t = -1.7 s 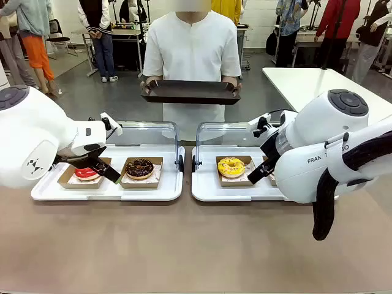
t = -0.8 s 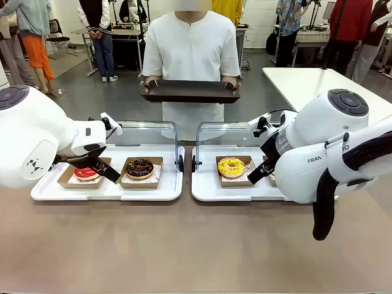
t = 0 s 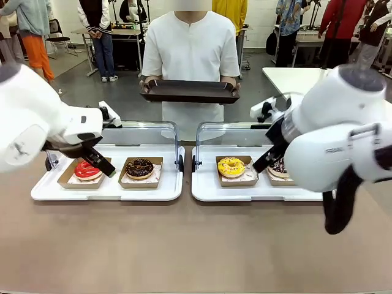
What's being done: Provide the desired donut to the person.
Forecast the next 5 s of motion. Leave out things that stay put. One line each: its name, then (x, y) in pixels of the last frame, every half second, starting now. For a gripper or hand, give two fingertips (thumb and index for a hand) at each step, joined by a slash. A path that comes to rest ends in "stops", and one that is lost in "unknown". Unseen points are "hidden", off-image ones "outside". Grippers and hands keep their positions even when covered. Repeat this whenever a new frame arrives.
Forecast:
black serving tray: (189, 92) (189, 92) (188, 92) (188, 92) (190, 92) (192, 93) (191, 93) (194, 90) stops
hand on the left: (146, 84)/(146, 92) (145, 84)/(145, 93) (145, 84)/(145, 93) (144, 85)/(145, 93) (147, 84)/(147, 92) (148, 84)/(148, 93) (148, 85)/(148, 93) (144, 79)/(141, 95) (115, 79)/(111, 96) (72, 85)/(66, 98) (80, 97)/(73, 116)
hand on the right: (233, 86)/(234, 94) (233, 86)/(234, 95) (233, 86)/(233, 95) (232, 86)/(233, 95) (235, 86)/(235, 94) (237, 86)/(237, 95) (235, 85)/(236, 96) (236, 82)/(239, 94) (238, 80)/(241, 93) stops
robot's left gripper: (113, 176)/(94, 161) (79, 155)/(58, 134) (79, 156)/(57, 136) (45, 131)/(51, 121) outside/(14, 102) outside outside outside outside stops
robot's right gripper: (277, 157)/(256, 171) (322, 127)/(294, 147) (327, 119)/(297, 140) (331, 106)/(324, 115) (372, 82)/outside (384, 97)/outside (385, 95)/outside (384, 95)/outside (380, 96)/outside stops

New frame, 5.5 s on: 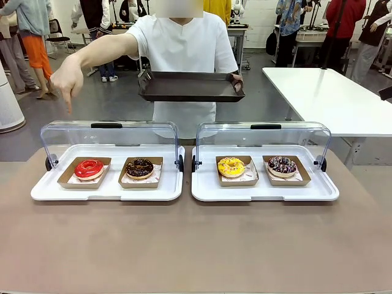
robot's left gripper: outside outside outside/(12, 123) (29, 173)/(41, 155) (43, 184)/(59, 168) (44, 184)/(60, 168) (50, 187)/(65, 168) (53, 194)/(66, 174) (57, 193)/(68, 174) (58, 194)/(69, 175) (60, 195)/(70, 176)

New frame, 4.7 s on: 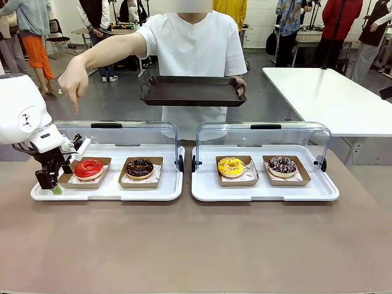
red glazed donut in a cardboard box: (86, 172) (86, 172) (86, 172) (86, 171) (74, 170) (48, 161) (38, 128) (49, 117) (49, 116) (48, 116) (58, 101)
black serving tray: (194, 91) (194, 91) (193, 92) (192, 93) (192, 95) (192, 96) (193, 97) (188, 98) (183, 104) (181, 111) (178, 111)
hand on the left: (81, 95)/(77, 115) (80, 94)/(76, 115) (81, 89)/(76, 107) (119, 82)/(117, 99) (144, 81)/(143, 96) (150, 86)/(145, 97) (151, 86)/(145, 97) (144, 87)/(138, 99) (135, 92)/(127, 104) (132, 97)/(122, 111) (130, 98)/(121, 111)
hand on the right: (236, 80)/(240, 94) (236, 80)/(240, 94) (236, 81)/(240, 95) (236, 82)/(240, 96) (237, 84)/(240, 97) (238, 85)/(241, 98) (238, 85)/(242, 99) (235, 85)/(238, 100) (237, 89)/(241, 106) (238, 95)/(241, 113) (236, 96)/(239, 113)
robot's left gripper: (59, 194)/(70, 176) (64, 192)/(69, 183) (67, 188)/(68, 187) (67, 187)/(67, 187) (62, 183)/(62, 182) (9, 176)/(10, 175) outside/(0, 131) (10, 125)/(10, 124) (8, 123)/(9, 123) (8, 123)/(9, 123) (14, 115)/(14, 115)

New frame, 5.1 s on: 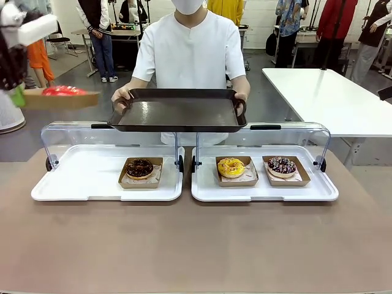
red glazed donut in a cardboard box: (61, 97) (114, 78) (142, 82) (146, 93) (149, 99) (149, 104) (148, 104) (147, 105) (147, 105) (144, 105) (144, 102)
black serving tray: (178, 111) (178, 110) (178, 109) (177, 108) (177, 107) (177, 107) (177, 107) (176, 107) (175, 107) (173, 107) (173, 104)
hand on the left: (129, 98)/(121, 111) (128, 97)/(120, 110) (126, 95)/(120, 109) (125, 95)/(120, 108) (125, 94)/(120, 107) (125, 94)/(119, 107) (125, 94)/(120, 107) (125, 93)/(120, 106) (124, 93)/(119, 106) (121, 93)/(116, 106) (121, 91)/(116, 104)
hand on the right: (235, 96)/(239, 113) (234, 94)/(239, 112) (234, 93)/(239, 111) (233, 93)/(239, 110) (232, 92)/(238, 109) (232, 92)/(238, 109) (233, 91)/(238, 109) (232, 91)/(237, 108) (231, 91)/(235, 108) (228, 91)/(233, 108) (228, 88)/(233, 104)
robot's left gripper: (20, 107)/(21, 106) (88, 83)/(88, 82) (119, 86)/(119, 86) (125, 100)/(125, 99) (129, 106)/(129, 105) (125, 110)/(134, 101) (126, 109)/(134, 100) (122, 109)/(135, 96) (120, 110)/(134, 98) (84, 122)/(106, 110) (58, 146)/(81, 124)

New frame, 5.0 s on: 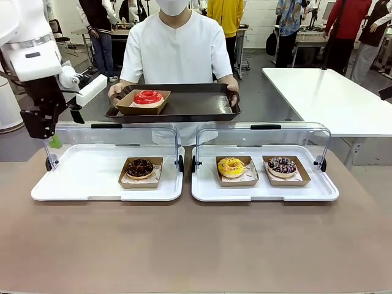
red glazed donut in a cardboard box: (144, 102) (150, 92) (155, 92) (160, 95) (163, 97) (162, 98) (162, 98) (161, 97) (160, 95) stops
black serving tray: (173, 104) (177, 94) (181, 94) (185, 97) (187, 98) (186, 99) (186, 99) (185, 98) (184, 97) (183, 97) (180, 97)
hand on the left: (121, 91)/(116, 104) (127, 84)/(123, 96) (134, 85)/(130, 96) (141, 87)/(137, 99) (145, 87)/(141, 100) (146, 87)/(140, 100) (146, 88)/(140, 101) (145, 87)/(139, 99) (145, 86)/(138, 98) stops
hand on the right: (228, 88)/(233, 104) (227, 82)/(233, 95) (227, 83)/(233, 96) (227, 86)/(233, 98) (227, 88)/(232, 100) (226, 89)/(232, 101) (228, 90)/(233, 102) (234, 93)/(236, 104) (261, 73)/(266, 83) (284, 87)/(292, 94) (285, 96)/(290, 115)
robot's left gripper: (58, 146)/(81, 124) (59, 149)/(81, 127) (58, 149)/(81, 126) (58, 149)/(81, 127) (35, 136)/(56, 111) outside/(7, 119) outside outside stops

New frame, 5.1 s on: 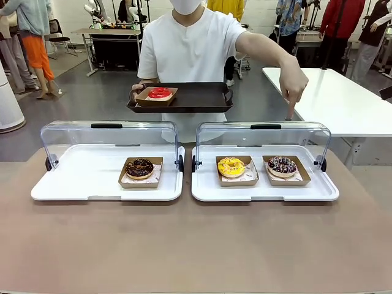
robot's right gripper: (382, 96)/outside (382, 96)/outside (370, 108)/(379, 118) (338, 151)/(346, 173) (323, 163)/(330, 185) (323, 161)/(330, 183) (317, 165)/(326, 188) (304, 172)/(314, 194) (299, 176)/(308, 196) stops

